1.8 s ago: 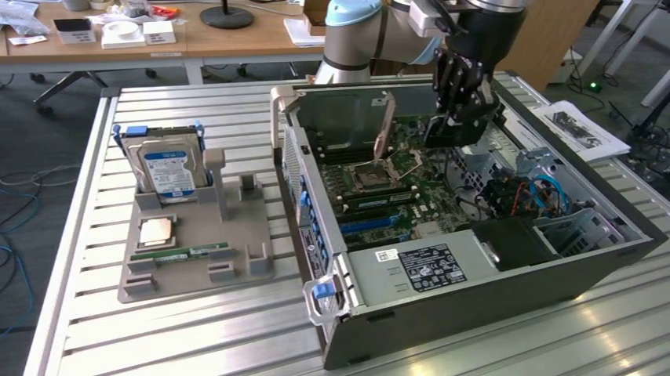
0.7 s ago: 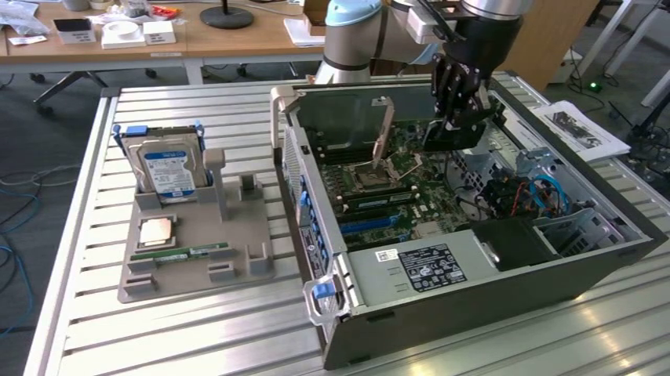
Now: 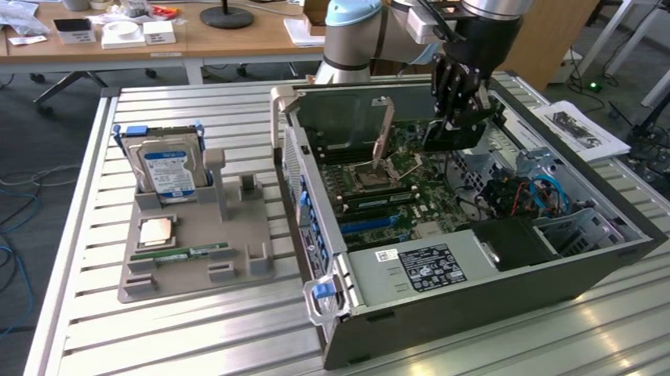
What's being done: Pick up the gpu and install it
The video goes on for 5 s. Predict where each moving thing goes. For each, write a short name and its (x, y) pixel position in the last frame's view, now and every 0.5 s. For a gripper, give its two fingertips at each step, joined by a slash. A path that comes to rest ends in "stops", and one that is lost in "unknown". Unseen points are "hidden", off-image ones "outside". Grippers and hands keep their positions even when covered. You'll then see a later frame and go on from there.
graphics card with metal bracket: (432, 136) (432, 138) (430, 141) (428, 144) (427, 148) (427, 153) (428, 157) (429, 161) stops
gripper: (438, 130)/(442, 138) (437, 131)/(442, 139) (435, 135)/(440, 143) (434, 139)/(438, 147) (432, 143)/(436, 150) (433, 147)/(437, 155) (434, 152)/(438, 159) stops

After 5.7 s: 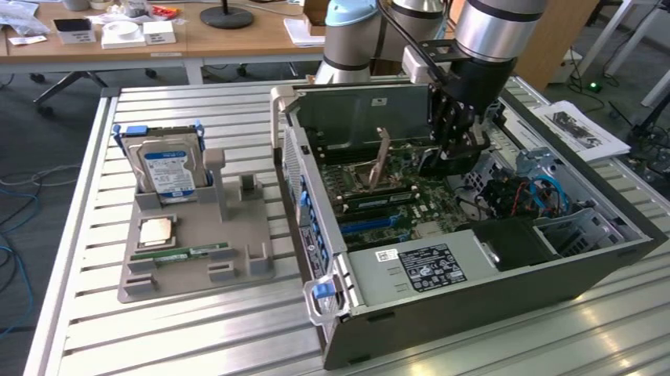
graphics card with metal bracket: (427, 163) (425, 167) (424, 170) (422, 174) (420, 176) (418, 177) (415, 178) (413, 179) (411, 181) stops
gripper: (433, 157)/(437, 165) (431, 161)/(436, 169) (430, 165)/(434, 173) (428, 168)/(432, 176) (426, 171)/(430, 179) (425, 172)/(429, 180) (422, 173)/(426, 181) (417, 174)/(421, 182) stops

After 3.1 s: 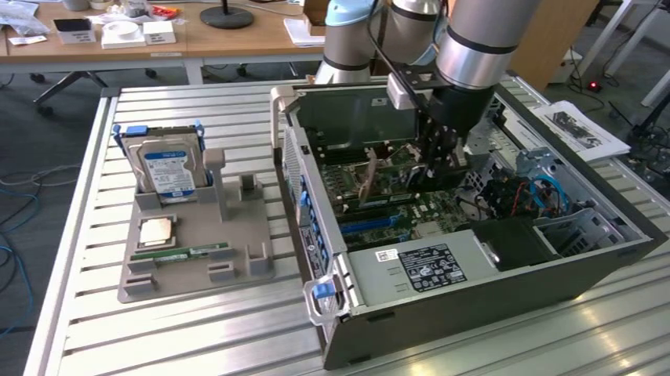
graphics card with metal bracket: (415, 179) (412, 180) (410, 181) (408, 182) (406, 183) (403, 183) (400, 184) (397, 185) (396, 186) stops
gripper: (421, 173)/(425, 181) (416, 174)/(420, 182) (413, 174)/(417, 183) (414, 176)/(417, 184) (414, 178)/(418, 186) (410, 178)/(414, 187) (408, 179)/(412, 187) (405, 179)/(409, 188) stops

